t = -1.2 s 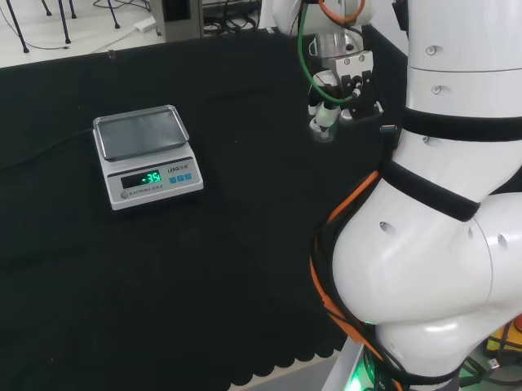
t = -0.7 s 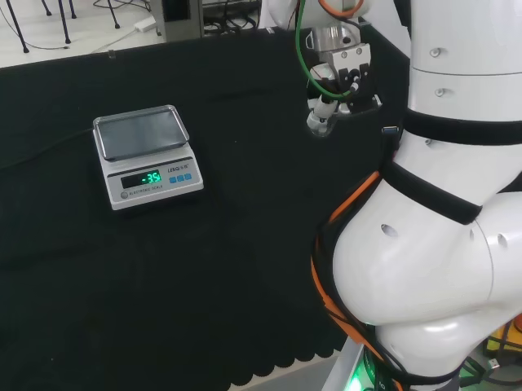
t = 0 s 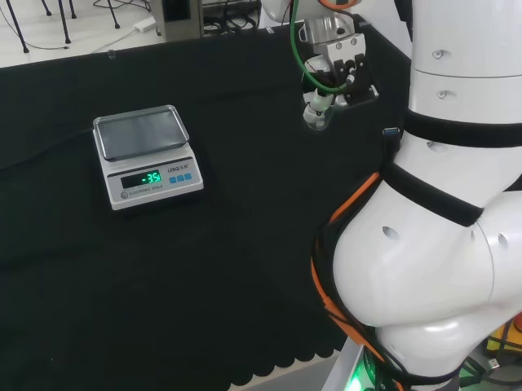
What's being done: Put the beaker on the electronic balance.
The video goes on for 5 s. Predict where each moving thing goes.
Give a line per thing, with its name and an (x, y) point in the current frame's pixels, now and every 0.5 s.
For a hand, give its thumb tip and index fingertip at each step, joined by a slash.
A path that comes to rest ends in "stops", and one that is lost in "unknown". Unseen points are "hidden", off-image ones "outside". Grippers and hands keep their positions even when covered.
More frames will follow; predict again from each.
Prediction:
clear glass beaker: (318, 111) (312, 112) (302, 110) (291, 102) (277, 94) (261, 90) (239, 91) (212, 93) (189, 95) (164, 102) (153, 112)
five-fingered robot hand: (311, 118)/(329, 102) (305, 120)/(323, 103) (295, 118)/(313, 101) (284, 110)/(303, 93) (270, 102)/(289, 85) (254, 98)/(272, 81) (232, 99)/(251, 82) (206, 101)/(223, 84) (182, 104)/(200, 86) (158, 112)/(176, 93) (148, 122)/(166, 102)

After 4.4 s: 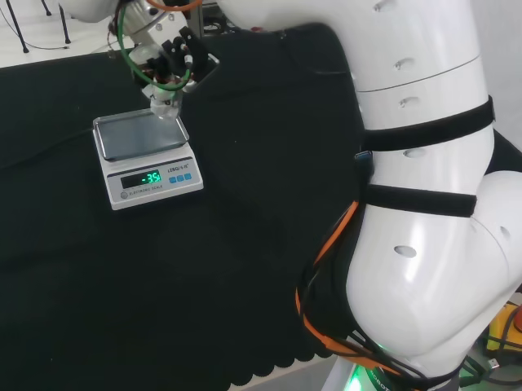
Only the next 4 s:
clear glass beaker: (166, 100) (155, 110) (145, 120) (144, 125) (150, 127) stops
five-fingered robot hand: (161, 110)/(179, 91) (150, 120)/(168, 100) (139, 130)/(157, 110) (130, 134)/(157, 112) (123, 132)/(163, 109) (121, 128)/(161, 107) (119, 123)/(161, 101) (113, 111)/(161, 86) (142, 105)/(193, 83)

